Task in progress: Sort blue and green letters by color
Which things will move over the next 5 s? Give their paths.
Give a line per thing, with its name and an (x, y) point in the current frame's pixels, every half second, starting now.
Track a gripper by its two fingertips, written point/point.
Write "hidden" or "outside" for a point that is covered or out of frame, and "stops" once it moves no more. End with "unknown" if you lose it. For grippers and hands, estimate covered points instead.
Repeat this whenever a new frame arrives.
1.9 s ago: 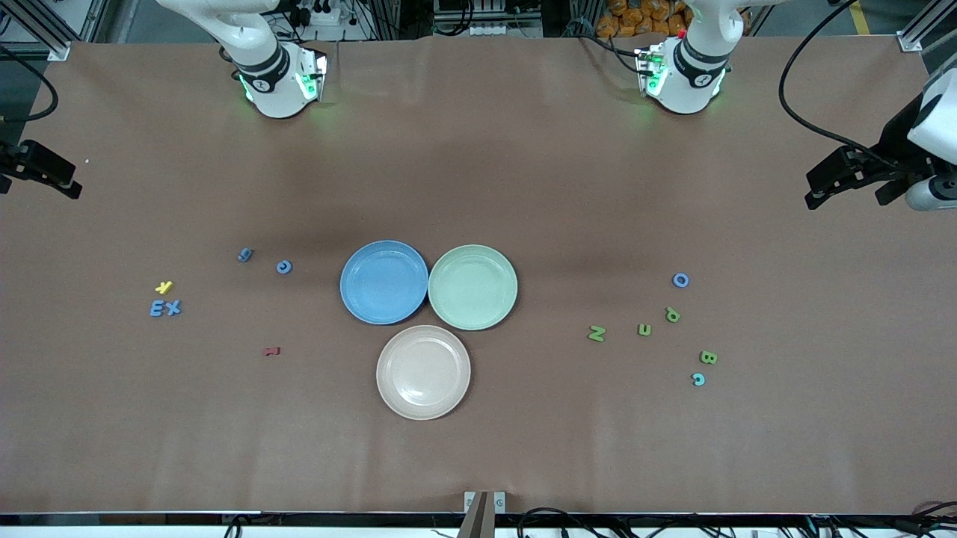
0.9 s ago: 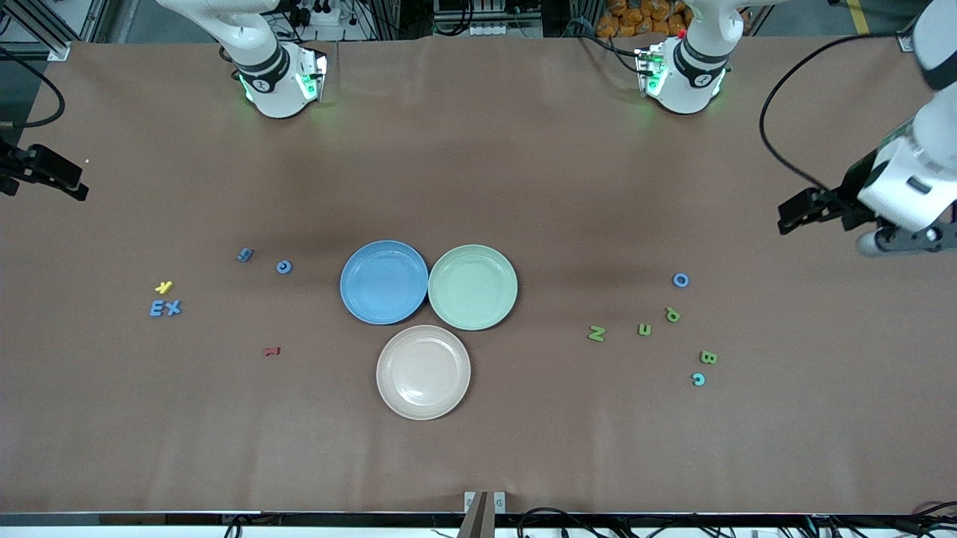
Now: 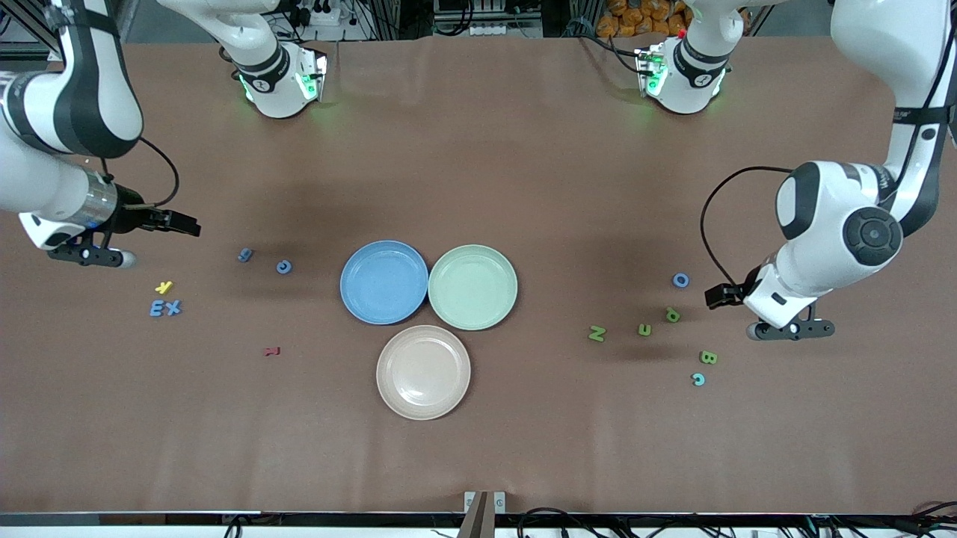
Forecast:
robot's left gripper: (712, 306)/(756, 304) (685, 314)/(725, 313) (670, 314)/(703, 314) (663, 313)/(693, 314) (662, 313)/(690, 314) (667, 315)/(685, 316) (669, 316)/(682, 316) (650, 312)/(663, 312) (589, 295)/(602, 294) (525, 280)/(539, 279) (493, 285)/(505, 284)
robot's right gripper: (155, 226)/(197, 231) (187, 231)/(222, 243) (207, 243)/(237, 258) (220, 244)/(249, 260) (228, 245)/(257, 261) (230, 244)/(259, 260) (236, 246)/(257, 258) (247, 251)/(250, 252) (262, 256)/(265, 257) (323, 260)/(326, 262) (378, 266)/(383, 271)

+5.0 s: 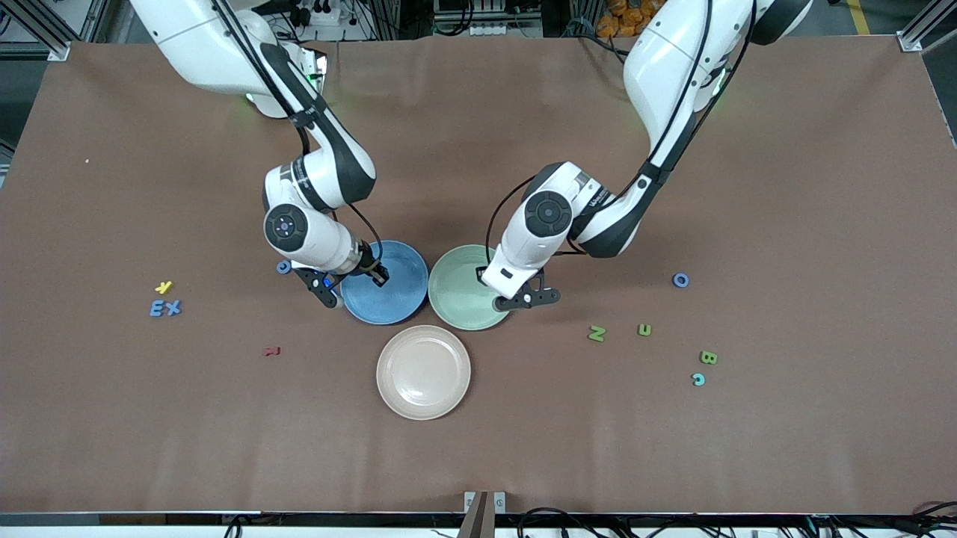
blue letter G: (284, 267) hidden hidden hidden (284, 267) hidden hidden hidden (287, 269) (319, 266) (351, 268)
robot's left gripper: (493, 285)/(505, 284) (479, 293)/(506, 287) (537, 310)/(578, 308) (615, 318)/(656, 318) (631, 327)/(671, 326) (630, 330)/(665, 329) (632, 330)/(656, 330) (633, 330)/(643, 330) (585, 317)/(596, 317) (519, 287)/(530, 287) (495, 288)/(506, 287)
robot's right gripper: (378, 266)/(383, 271) (356, 260)/(379, 284) (305, 266)/(339, 284) (275, 263)/(308, 278) (265, 253)/(295, 269) (264, 254)/(293, 272) (268, 257)/(297, 274) (275, 260)/(298, 273) (284, 266)/(295, 272) (323, 259)/(332, 266) (356, 257)/(365, 267)

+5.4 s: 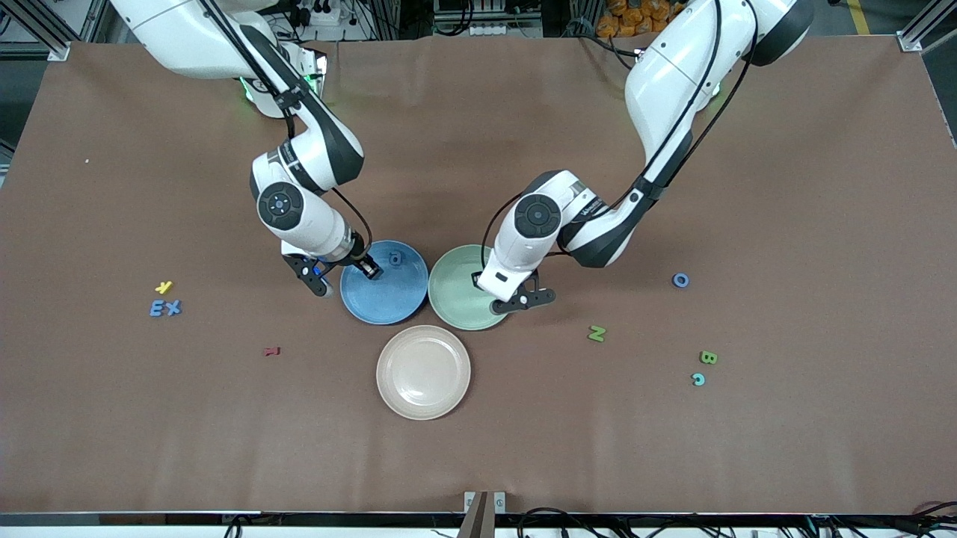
robot's left gripper: (490, 289)/(501, 287) (488, 307)/(525, 301) (521, 325)/(563, 327) (558, 336)/(599, 344) (582, 339)/(622, 350) (579, 335)/(616, 345) (585, 337)/(605, 343) (580, 335)/(595, 339) (532, 318)/(547, 321) (488, 289)/(503, 291) (472, 282)/(505, 285)
robot's right gripper: (362, 255)/(377, 270) (331, 249)/(361, 271) (253, 268)/(290, 279) (200, 281)/(240, 278) (176, 302)/(213, 286) (166, 307)/(202, 290) (162, 310)/(196, 293) stops

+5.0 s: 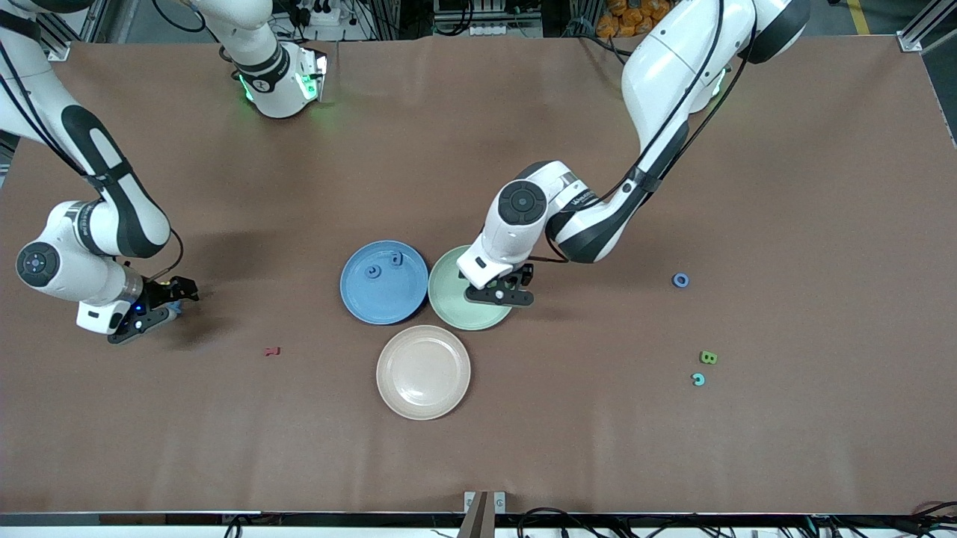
blue letter X: (173, 308) (173, 308) (173, 308) (184, 307) hidden hidden hidden (381, 308) stops
robot's left gripper: (472, 282)/(505, 285) (537, 306)/(581, 313) (630, 326)/(672, 340) (681, 346)/(722, 361) (687, 352)/(724, 365) (693, 353)/(726, 365) (693, 354)/(722, 364) (697, 357)/(711, 362) (669, 354)/(683, 359) (602, 332)/(617, 335) (534, 302)/(548, 300)
robot's right gripper: (160, 316)/(195, 298) (157, 317)/(192, 300) (164, 315)/(184, 305) (185, 310)/(195, 305) (196, 311)/(206, 306) (254, 304)/(263, 302) (324, 297)/(335, 297) (355, 288)/(372, 292) (319, 291)/(355, 298) (215, 309)/(253, 312) (163, 314)/(202, 319)

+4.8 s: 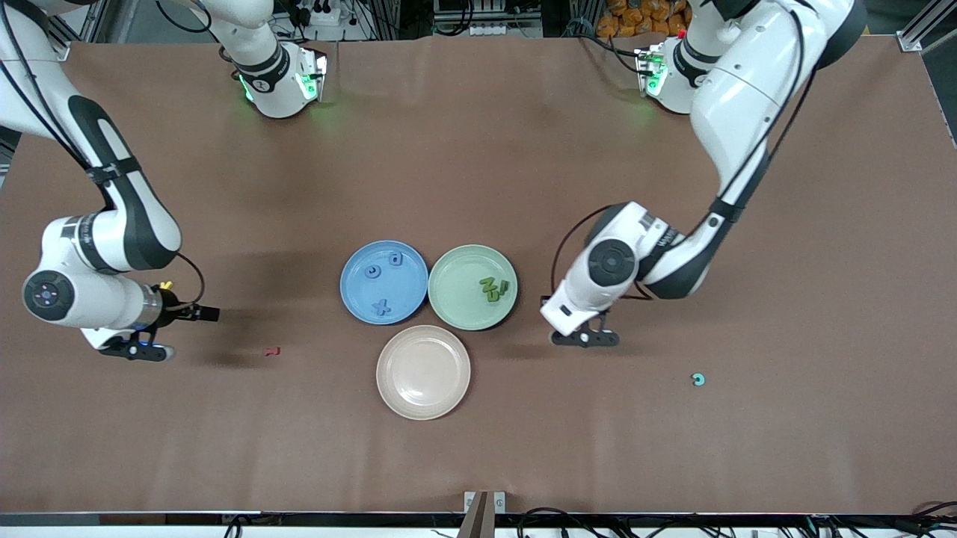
blue letter E: hidden (147, 317) (147, 317) (147, 317) (147, 317) (147, 317) (169, 315) (211, 310) (285, 294) (341, 277) (392, 278)
robot's left gripper: (557, 313)/(571, 313) (501, 282)/(515, 280) (483, 270)/(497, 266) (474, 274)/(506, 265) (487, 289)/(526, 279) (496, 286)/(529, 281) (513, 296)/(530, 293) (560, 309)/(560, 309) (621, 313)/(621, 313) (705, 285)/(705, 285) (739, 237)/(759, 238)
robot's right gripper: (176, 311)/(215, 316) (160, 309)/(197, 313) (141, 312)/(179, 315) (129, 317)/(168, 317) (132, 317)/(170, 316) (135, 316)/(165, 316) (147, 319)/(158, 319) (207, 311)/(217, 312) (281, 292)/(290, 296) (335, 271)/(344, 277) (373, 266)/(384, 274)

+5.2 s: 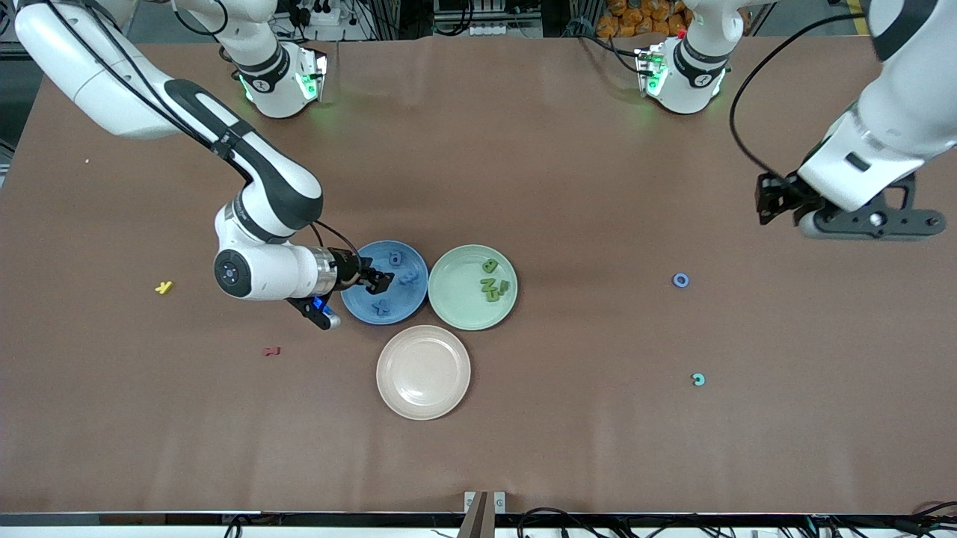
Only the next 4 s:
robot's left gripper: (761, 222)/(789, 222) (789, 183)/(856, 184) (811, 178)/(879, 177) (812, 180)/(879, 178) (787, 185)/(850, 185) (787, 189)/(849, 189) (808, 181)/(873, 180) stops
robot's right gripper: (373, 262)/(391, 275) (350, 270)/(380, 288) (300, 286)/(335, 296) (219, 291)/(259, 293) (143, 267)/(190, 267) (61, 236)/(118, 237) (31, 195)/(97, 196) (36, 187)/(99, 190) (40, 185)/(102, 188)

